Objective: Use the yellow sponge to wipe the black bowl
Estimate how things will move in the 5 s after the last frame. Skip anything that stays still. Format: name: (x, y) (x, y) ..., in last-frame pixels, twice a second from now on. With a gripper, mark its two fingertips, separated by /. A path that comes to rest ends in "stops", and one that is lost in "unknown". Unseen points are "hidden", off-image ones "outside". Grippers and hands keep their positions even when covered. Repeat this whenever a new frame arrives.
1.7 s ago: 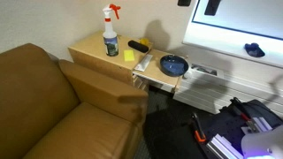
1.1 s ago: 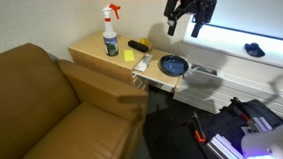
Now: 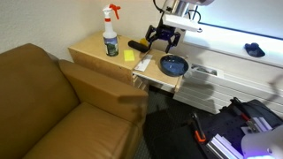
gripper: (166, 52)/(150, 49) (148, 52)/(134, 48) (147, 51)/(133, 48) (141, 51)/(129, 50) (136, 50)/(124, 49) (134, 52)/(122, 51) (134, 54)/(123, 52) (134, 55)/(123, 53) (134, 55)/(123, 54) (132, 55)/(126, 55) (130, 55)/(128, 55)

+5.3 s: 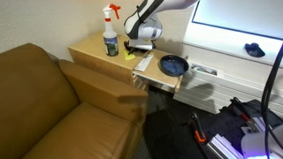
yellow sponge: (129, 54) (133, 52) (139, 50) (150, 52) (161, 54) (172, 57) (177, 61) (171, 64) (172, 66) stops
gripper: (131, 54)/(129, 54) (135, 51)/(134, 51) (141, 51)/(140, 50) (164, 56)/(163, 55) (174, 56)/(172, 54) (174, 56)/(173, 55) (180, 62)/(179, 60) (173, 64)/(172, 63) (175, 68)/(173, 67) (175, 68)/(173, 67) (172, 66)/(171, 65)

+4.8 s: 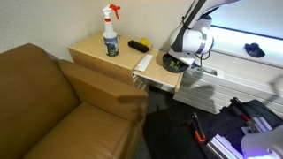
yellow sponge: (175, 65) (172, 65) (169, 64) (175, 63) (175, 62) (169, 59) (164, 56) (167, 63) (170, 62) (176, 60) (173, 60)
black bowl: (176, 63) (171, 62) (166, 61) (171, 62) (175, 63) (173, 63) (170, 62) (170, 62) (172, 61) (174, 59) (174, 59)
wooden drawer: (161, 70) (156, 69) (151, 67) (156, 69) (159, 70) (158, 70) stops
gripper: (176, 67)/(175, 66) (166, 63)/(165, 62) (169, 65)/(168, 64) (179, 64)/(178, 63) (182, 60)/(180, 59) (170, 61)/(169, 60) (167, 56)/(166, 55) (169, 68)/(168, 66) (170, 66)/(169, 65) (179, 59)/(178, 59) (176, 60)/(175, 59)

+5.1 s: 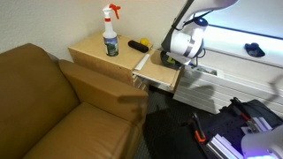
yellow sponge: (172, 60) (169, 61) (166, 64) (169, 65) (175, 65) (179, 64) (175, 64) (170, 62) (168, 61) (167, 58) (168, 58)
gripper: (174, 61)/(173, 60) (170, 64)/(169, 63) (168, 66)/(167, 65) (171, 67)/(170, 66) (178, 67)/(176, 67) (184, 65)/(182, 64) (177, 66)/(176, 65) (173, 63)/(172, 62) (170, 64)/(169, 63) (169, 59)/(169, 58) (170, 61)/(169, 60)

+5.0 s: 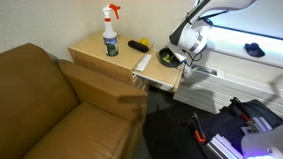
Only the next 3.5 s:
yellow sponge: (168, 58) (171, 60) (173, 62) (172, 61) stops
gripper: (170, 61)/(169, 60) (175, 64)/(174, 63) (177, 65)/(175, 65) (173, 64)/(172, 63) (171, 62)/(170, 61) (172, 62)/(170, 60) (173, 62)/(167, 56) (182, 61)/(172, 52)

